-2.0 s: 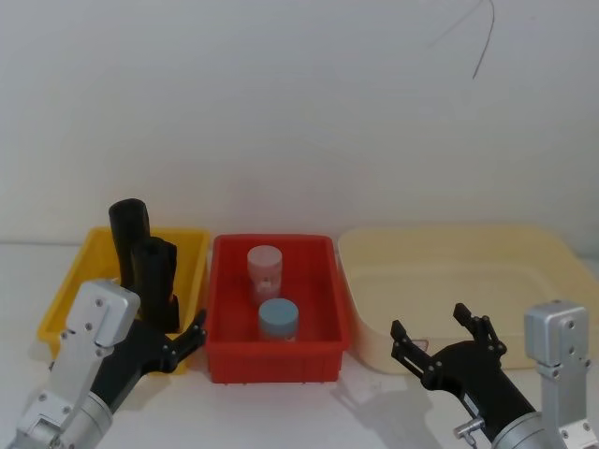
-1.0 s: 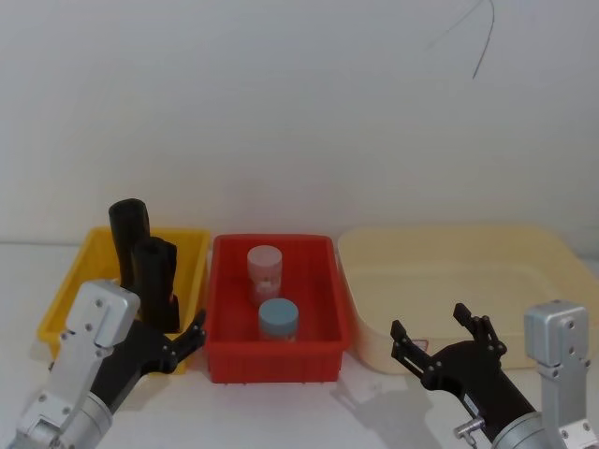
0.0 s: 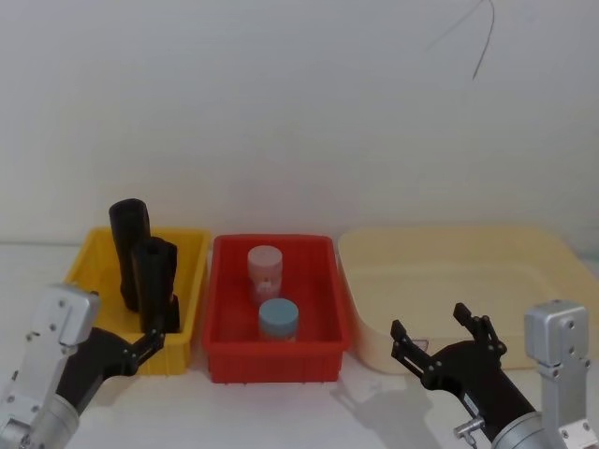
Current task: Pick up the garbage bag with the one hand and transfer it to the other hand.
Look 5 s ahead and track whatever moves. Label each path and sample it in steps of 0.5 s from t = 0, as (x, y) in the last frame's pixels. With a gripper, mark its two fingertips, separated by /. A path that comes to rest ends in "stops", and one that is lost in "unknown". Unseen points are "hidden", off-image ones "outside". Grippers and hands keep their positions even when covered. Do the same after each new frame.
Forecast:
black garbage bag roll: (155, 286) (155, 286) (157, 286) (159, 283) (160, 268) (186, 233) (248, 216) (330, 220) (397, 227) (411, 230) (412, 233)
robot's left gripper: (99, 294)/(160, 318) (123, 284)/(181, 304) (135, 267)/(190, 286) (149, 256)/(184, 266) (149, 230)/(174, 237) (182, 190)/(203, 199) (249, 174)/(270, 185) (338, 177)/(357, 191) (410, 184)/(428, 198) (419, 187)/(437, 200) (421, 191)/(439, 204)

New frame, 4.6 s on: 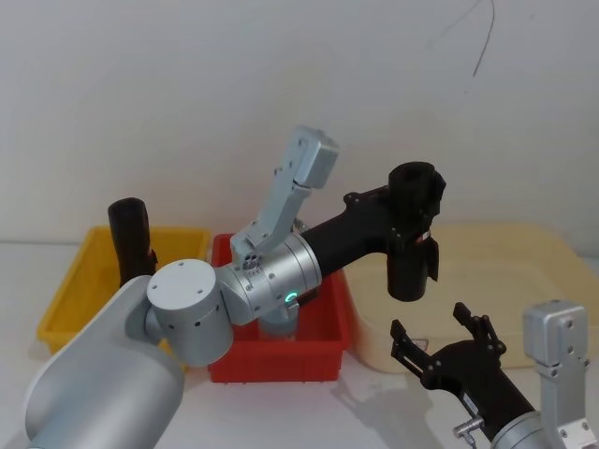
black garbage bag roll: (412, 232) (412, 233) (413, 234) (414, 236) (414, 236) (414, 236) (414, 232) (438, 233) (480, 230) (508, 244) (518, 272)
robot's left gripper: (420, 188)/(438, 201) (421, 191)/(439, 204) (422, 192)/(440, 205) (422, 192)/(440, 205) (422, 192)/(440, 205) (422, 192)/(440, 205) (421, 191)/(441, 205) (412, 184)/(453, 213) (408, 182)/(455, 216) (408, 182)/(455, 216) (378, 175)/(427, 208)
robot's right gripper: (393, 330)/(453, 311) (394, 323)/(454, 305) (400, 312)/(459, 295) (392, 295)/(449, 277) (378, 283)/(434, 265) (381, 272)/(422, 258) (387, 264)/(418, 253) (396, 263)/(426, 254) (442, 261)/(472, 255) (497, 244)/(532, 240) (518, 231)/(575, 220)

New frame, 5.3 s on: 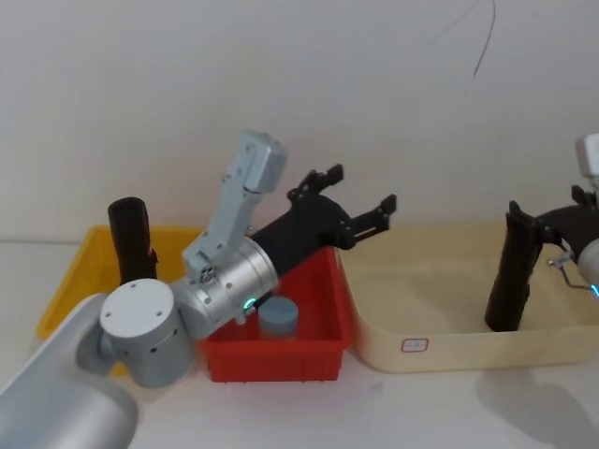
clear jar with blue lid: (278, 325) (278, 325) (278, 325) (278, 325) (278, 325) (278, 325) (278, 325) (278, 325) (278, 325) (279, 324) (287, 313)
robot's left gripper: (343, 168)/(394, 199) (270, 160)/(327, 188) (184, 155)/(247, 178) (105, 157)/(175, 176) (74, 159)/(146, 177) (64, 159)/(138, 177) stops
robot's right gripper: (510, 209)/(568, 192) (453, 200)/(509, 173) (366, 246)/(416, 213) (308, 292)/(355, 255) (282, 315)/(327, 278) (255, 331)/(298, 293) (248, 336)/(289, 298) (251, 331)/(293, 296) (251, 327)/(292, 294) (256, 328)/(286, 304) (264, 322)/(292, 301)

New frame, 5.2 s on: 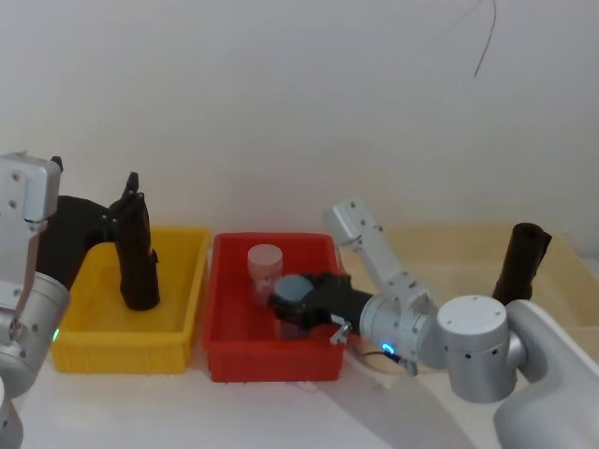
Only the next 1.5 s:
clear jar with blue lid: (292, 306) (337, 239) (398, 223) (423, 266)
robot's right gripper: (271, 303)/(299, 283) (319, 229)/(350, 211) (388, 205)/(421, 189) (388, 259)/(423, 237)

